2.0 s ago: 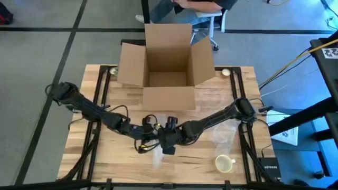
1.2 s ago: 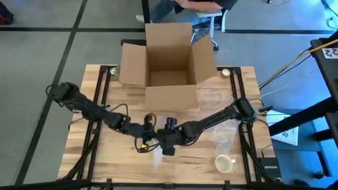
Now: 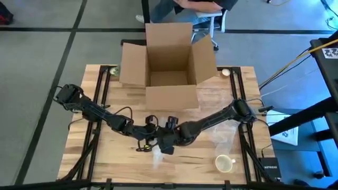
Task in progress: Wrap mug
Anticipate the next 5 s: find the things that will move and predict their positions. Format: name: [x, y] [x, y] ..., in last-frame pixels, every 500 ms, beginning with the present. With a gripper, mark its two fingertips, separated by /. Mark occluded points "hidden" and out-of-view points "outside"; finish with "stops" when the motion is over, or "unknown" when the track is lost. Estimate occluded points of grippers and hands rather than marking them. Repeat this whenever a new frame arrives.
left gripper: [160, 139]/[161, 132] [160, 140]/[161, 134] [160, 140]/[161, 135] [160, 139]/[160, 135] [160, 139]/[160, 136] [159, 139]/[160, 136] [159, 140]/[159, 136] [158, 143]/[159, 137] stops

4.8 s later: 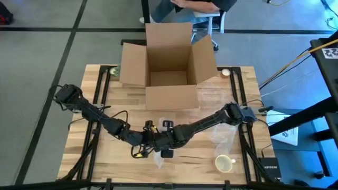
left gripper: [157, 145]/[159, 138] [158, 142]/[159, 138] [159, 142]/[159, 139] [159, 141]/[159, 139] [159, 141]/[159, 139] [160, 141]/[160, 138] [161, 138]/[161, 135] [161, 140]/[161, 137] [161, 142]/[161, 140] stops
right gripper: [155, 141]/[155, 138] [156, 141]/[156, 137] [157, 139]/[157, 134] [165, 136]/[165, 131] [173, 132]/[174, 127] [171, 130]/[171, 127] [168, 132]/[168, 130] [168, 137]/[168, 135] [166, 142]/[166, 138] [163, 141]/[163, 136] [159, 144]/[159, 140]

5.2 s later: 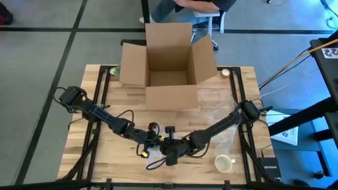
clear bubble wrap bundle: [157, 146] [158, 146] [159, 146] [161, 147] [164, 148] stops
left gripper: [160, 144]/[161, 140] [160, 142]/[161, 139] [158, 134]/[158, 132] [157, 139]/[157, 136] [157, 145]/[158, 142] [158, 145]/[159, 142] [158, 144]/[159, 142] [158, 143]/[159, 140] [159, 144]/[160, 141] stops

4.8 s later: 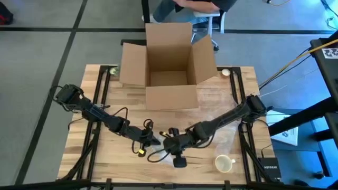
clear bubble wrap bundle: [166, 149] [166, 149] [165, 149] [165, 149] [166, 148] [166, 147] [166, 145] [166, 145] [166, 144] stops
right gripper: [165, 148]/[163, 142] [160, 146]/[159, 141] [157, 145]/[156, 140] [157, 145]/[156, 140] [156, 144]/[155, 140] [156, 144]/[155, 140] [158, 144]/[157, 140] [161, 146]/[162, 141] [164, 147]/[166, 142] [160, 145]/[160, 141] [160, 144]/[158, 141]

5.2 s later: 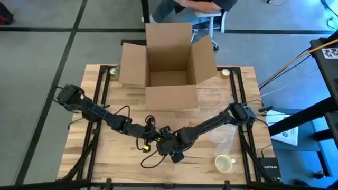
right gripper: [160, 144]/[158, 141] [156, 144]/[156, 140] [156, 142]/[156, 139] [160, 143]/[159, 139] [164, 145]/[163, 140] [162, 145]/[161, 140] [169, 146]/[168, 141] [171, 147]/[171, 142] [169, 147]/[169, 142] [168, 146]/[167, 142] [162, 146]/[162, 142]

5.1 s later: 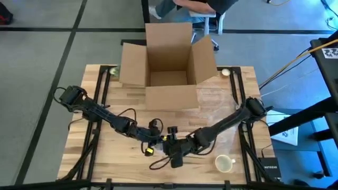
left gripper: [160, 145]/[161, 137] [157, 142]/[157, 138] [157, 141]/[157, 139] [158, 141]/[158, 139] [158, 141]/[158, 139] [159, 141]/[159, 139] [159, 141]/[159, 139] [159, 141]/[159, 139] [158, 141]/[158, 139] [154, 142]/[154, 138] [144, 138]/[144, 136]
right gripper: [161, 146]/[160, 142] [165, 145]/[164, 141] [164, 144]/[164, 140] [160, 143]/[159, 139] [156, 142]/[156, 138] [158, 142]/[157, 138] [161, 147]/[160, 143] [161, 148]/[160, 144] [157, 145]/[156, 141] [153, 144]/[152, 141] [153, 144]/[152, 140]

